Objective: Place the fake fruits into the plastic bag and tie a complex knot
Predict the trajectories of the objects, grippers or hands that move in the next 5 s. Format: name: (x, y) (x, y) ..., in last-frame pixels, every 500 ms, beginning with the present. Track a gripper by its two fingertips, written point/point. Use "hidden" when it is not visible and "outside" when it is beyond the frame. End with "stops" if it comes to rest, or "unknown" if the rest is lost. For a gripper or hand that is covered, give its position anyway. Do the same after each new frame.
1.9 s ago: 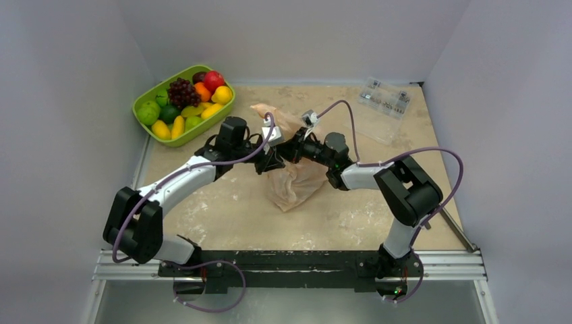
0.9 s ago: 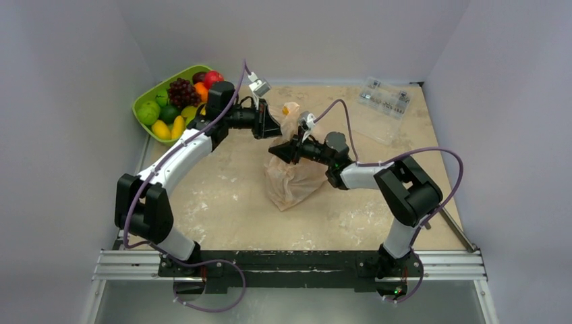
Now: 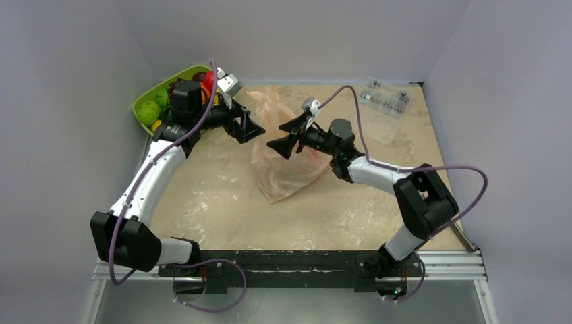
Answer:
translucent peach plastic bag: (285, 153) (286, 153) (286, 152) (285, 156) (285, 157) (284, 160) (286, 168) stops
robot's left gripper: (250, 114)/(264, 129) (247, 123)/(266, 128) (263, 119)/(267, 119) (270, 121)/(270, 121) (271, 130)/(271, 130) (273, 139)/(273, 139) (284, 146)/(284, 146) (282, 142)/(282, 142) (283, 144)/(283, 144) (285, 152)/(285, 152) (267, 141)/(269, 155)
robot's right gripper: (268, 143)/(278, 128) (293, 107)/(304, 92) (287, 121)/(291, 117) (301, 149)/(302, 137) (302, 136)/(302, 130) (292, 140)/(292, 140) (288, 145)/(287, 139) (288, 150)/(287, 144) (286, 146)/(285, 138) (284, 148)/(283, 140) (285, 147)/(285, 147)

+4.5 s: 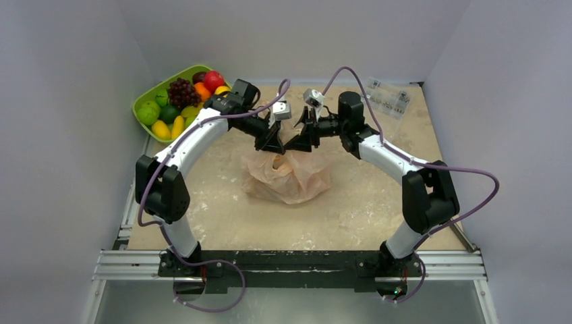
robot's left gripper: (285, 153)/(285, 153) (263, 138)/(265, 151) (263, 98)/(271, 112) (276, 106)/(276, 106) (277, 158)/(277, 158) (266, 150)/(266, 150) (274, 151)/(274, 151) (283, 151)/(283, 151) (287, 141)/(287, 141) (287, 146)/(287, 146) (291, 149)/(291, 149)
robot's right gripper: (284, 147)/(283, 141) (285, 147)/(285, 147) (285, 146)/(285, 146) (284, 145)/(284, 144) (280, 139)/(280, 139) (282, 146)/(282, 146) (284, 145)/(284, 145) (287, 150)/(287, 150) (291, 161)/(293, 148) (309, 137)/(310, 136) (281, 156)/(287, 149)

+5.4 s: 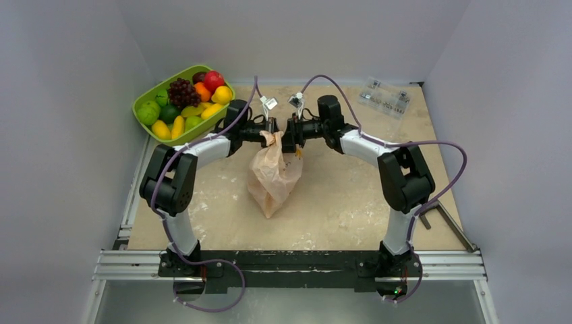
robot's left gripper: (294, 150)/(294, 150) (294, 151)/(294, 151) (294, 152)/(294, 152) (295, 155)/(295, 155) (298, 152)/(298, 152) (299, 150)/(299, 150) (303, 152)/(303, 152) (304, 157)/(304, 157) stops
robot's right gripper: (271, 151)/(275, 145) (281, 151)/(285, 145) (294, 148)/(295, 147) (285, 144)/(287, 143) (298, 147)/(305, 141) (295, 150)/(302, 146) (277, 151)/(283, 147) (281, 155)/(289, 150) (309, 150)/(316, 146) (307, 154)/(310, 153) (301, 155)/(303, 154)

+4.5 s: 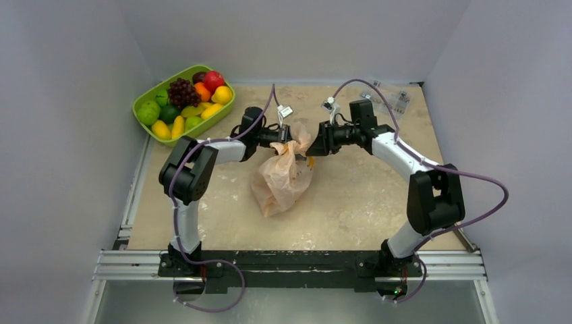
robot's left gripper: (306, 159)/(306, 159) (307, 158)/(307, 158) (304, 160)/(304, 160) (304, 158)/(304, 158) (289, 156)/(291, 156) (258, 136)/(265, 154) (281, 145)/(283, 156) (266, 143)/(266, 143) (259, 150)/(259, 150) stops
robot's right gripper: (306, 154)/(308, 153) (301, 155)/(303, 154) (302, 155)/(302, 155) (301, 155)/(302, 153) (302, 156)/(302, 156) (304, 154)/(304, 154) (304, 156)/(304, 156) (311, 159)/(311, 159) (326, 160)/(326, 160) (321, 156)/(326, 148) (312, 166)/(317, 159)

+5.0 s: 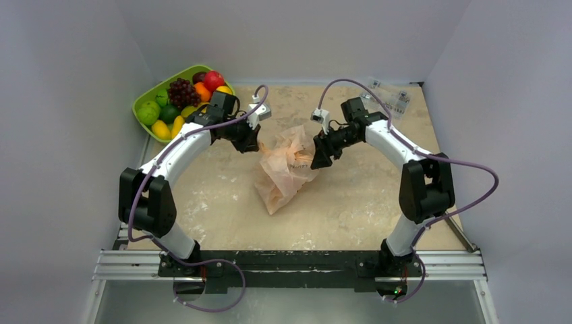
translucent peach plastic bag: (287, 166) (288, 167) (303, 177) (303, 171) (303, 172) (305, 175) (306, 177) (306, 178) (306, 178) (306, 178) (300, 176)
robot's left gripper: (258, 149)/(258, 149) (257, 149)/(257, 149) (236, 159)/(236, 159) (248, 146)/(257, 165) (277, 158)/(284, 169) (272, 179)/(280, 187) (268, 172)/(275, 180) (276, 184)/(281, 191) (270, 182)/(274, 194) (276, 188)/(279, 197) (268, 186)/(268, 186)
robot's right gripper: (311, 167)/(316, 160) (318, 166)/(318, 166) (340, 171)/(340, 171) (334, 157)/(334, 157) (333, 158)/(333, 158) (332, 160)/(332, 160) (332, 164)/(332, 164) stops

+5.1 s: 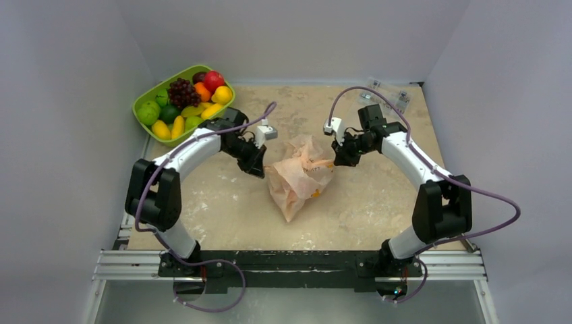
translucent peach plastic bag: (299, 175) (296, 175) (289, 163) (288, 173) (289, 173) (289, 172) (290, 162) (291, 156) (288, 161) stops
robot's left gripper: (263, 177)/(263, 177) (255, 172)/(255, 172) (246, 153)/(246, 153) (234, 158)/(243, 169) (231, 135)/(240, 159) (254, 160)/(254, 175) (252, 161)/(252, 161) (256, 158)/(256, 158) (249, 155)/(249, 155) (246, 154)/(246, 154) (245, 152)/(245, 152)
robot's right gripper: (337, 163)/(337, 163) (337, 168)/(337, 168) (336, 154)/(336, 154) (338, 168)/(342, 155) (341, 165)/(344, 138) (330, 179)/(328, 160) (329, 153)/(329, 153) (331, 152)/(331, 152) (331, 148)/(331, 148) stops

